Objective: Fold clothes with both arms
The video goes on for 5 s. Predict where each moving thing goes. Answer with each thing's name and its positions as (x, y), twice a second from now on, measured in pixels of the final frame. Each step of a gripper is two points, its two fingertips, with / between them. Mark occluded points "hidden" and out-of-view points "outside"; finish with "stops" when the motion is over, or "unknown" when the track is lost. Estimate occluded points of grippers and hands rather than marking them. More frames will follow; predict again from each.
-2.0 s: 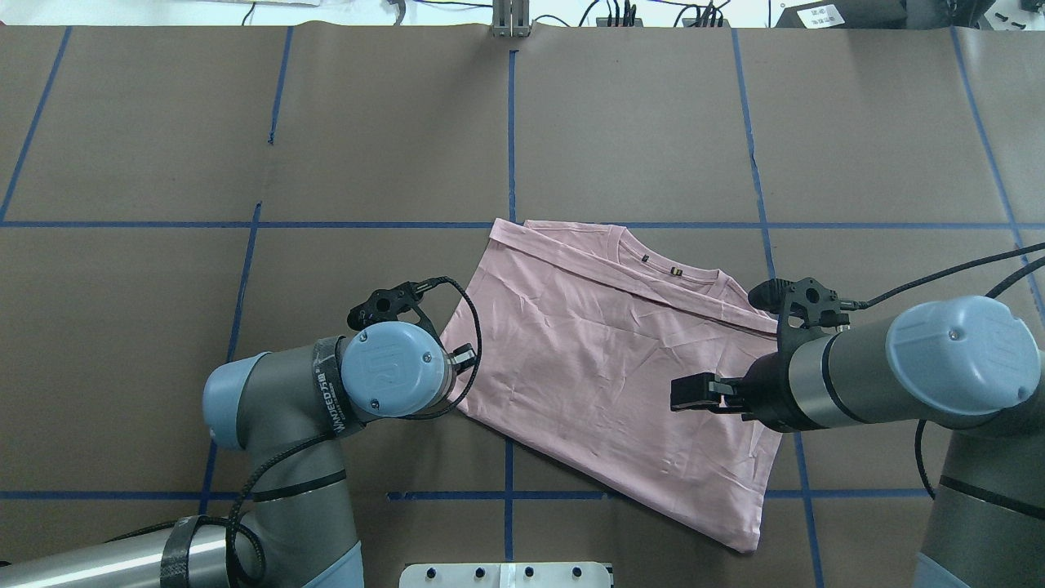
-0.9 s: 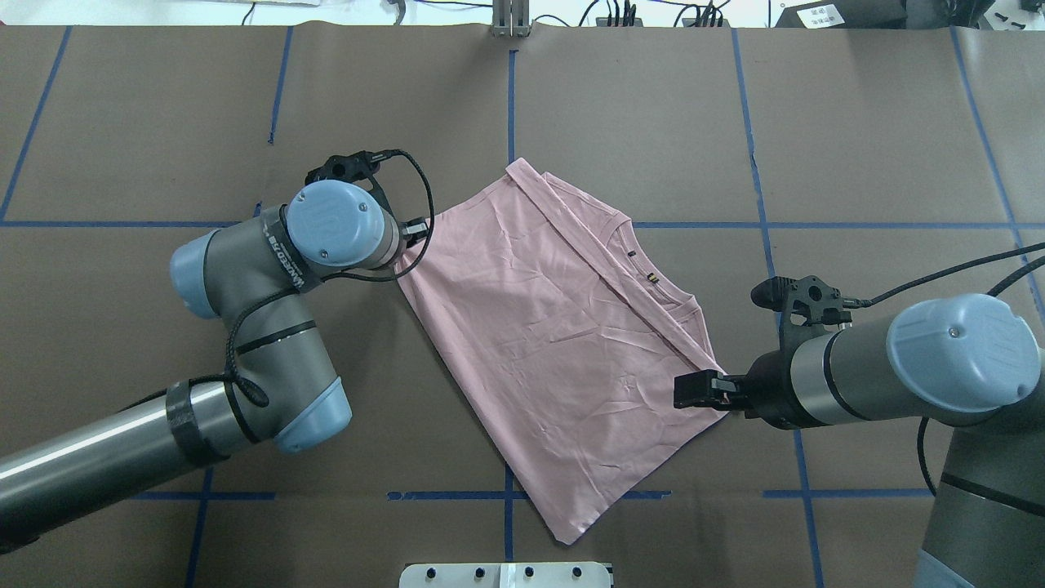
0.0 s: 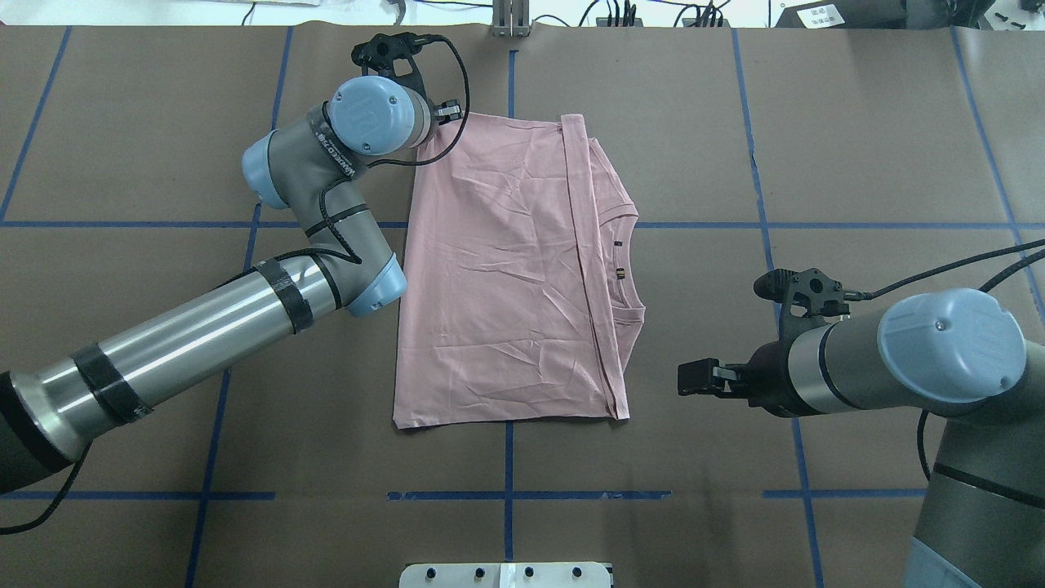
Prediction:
robot's left gripper: (431, 120)/(432, 120) (429, 118)/(434, 116) (407, 125)/(457, 112) (368, 195)/(424, 178) (371, 326)/(429, 301) (377, 400)/(434, 371) (375, 421)/(432, 391) (375, 422)/(431, 393) (375, 419)/(429, 391) (379, 414)/(425, 390) (402, 400)/(405, 399)

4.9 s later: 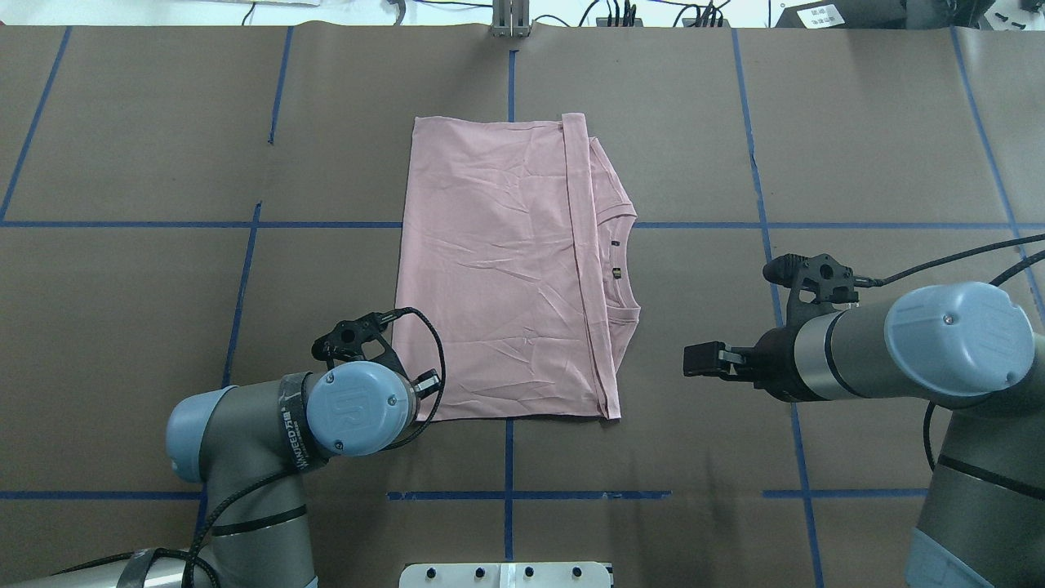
robot's left gripper: (397, 403)/(410, 396) (405, 397)/(406, 396) (411, 389)/(412, 389) stops
robot's right gripper: (687, 368)/(751, 379) (687, 369)/(751, 380) (670, 365)/(732, 384) (603, 360)/(663, 389) (569, 362)/(625, 395) (565, 371)/(619, 403) (570, 377)/(623, 408) (578, 384)/(612, 404) (583, 384)/(602, 395) (589, 383)/(592, 385) (583, 382)/(586, 384)

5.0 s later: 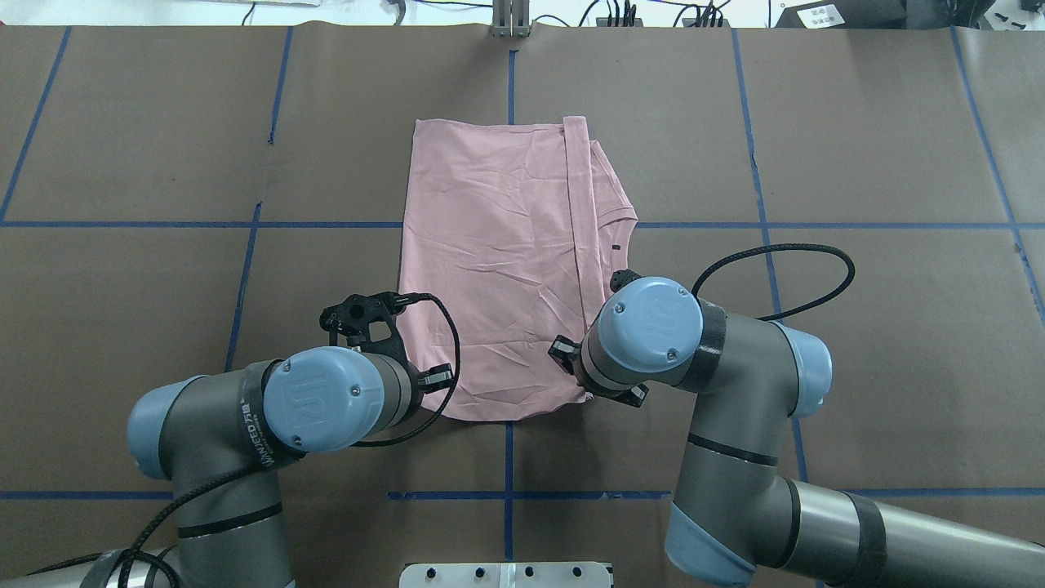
pink shirt: (511, 271) (497, 309) (485, 342) (485, 336) (491, 309) (497, 279) (498, 245) stops
robot's left gripper: (418, 386)/(419, 386) (390, 432)/(392, 432) (386, 482)/(387, 482) (388, 458)/(389, 458) (387, 423)/(388, 423) (393, 296)/(394, 296) (354, 176)/(376, 169) (331, 170)/(386, 153) (322, 159)/(378, 142) (191, 105)/(253, 100) outside/(52, 97)
robot's right gripper: (583, 382)/(586, 384) (584, 401)/(588, 403) (573, 437)/(577, 439) (575, 421)/(579, 423) (575, 375)/(578, 377) (553, 256)/(557, 258) (546, 154)/(557, 162) (554, 114)/(598, 144) (592, 78)/(643, 104) (755, 65)/(818, 68) (943, 136)/(1011, 126)

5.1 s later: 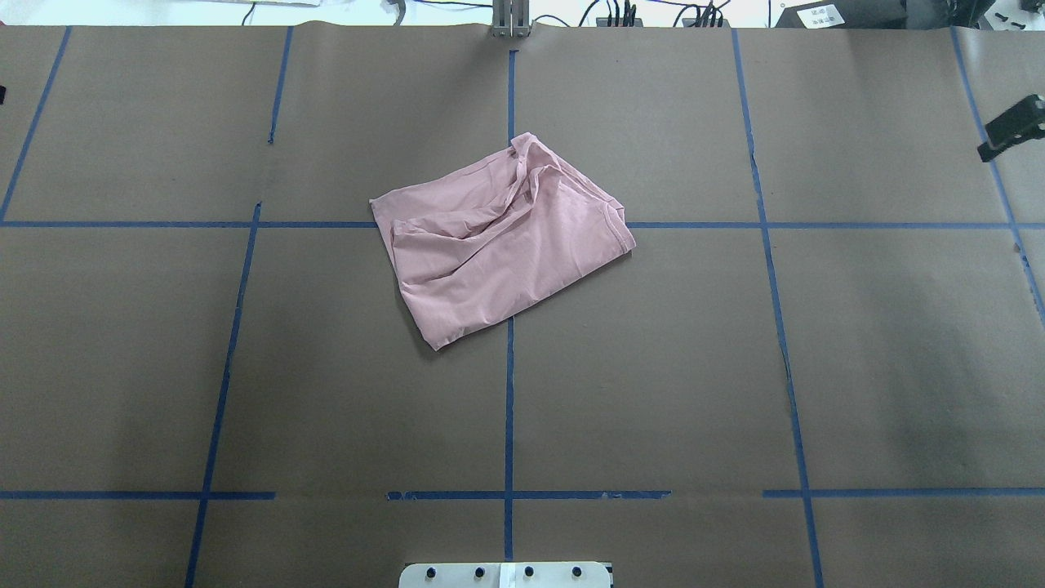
robot's right gripper: (986, 157)/outside outside outside outside outside outside outside stops

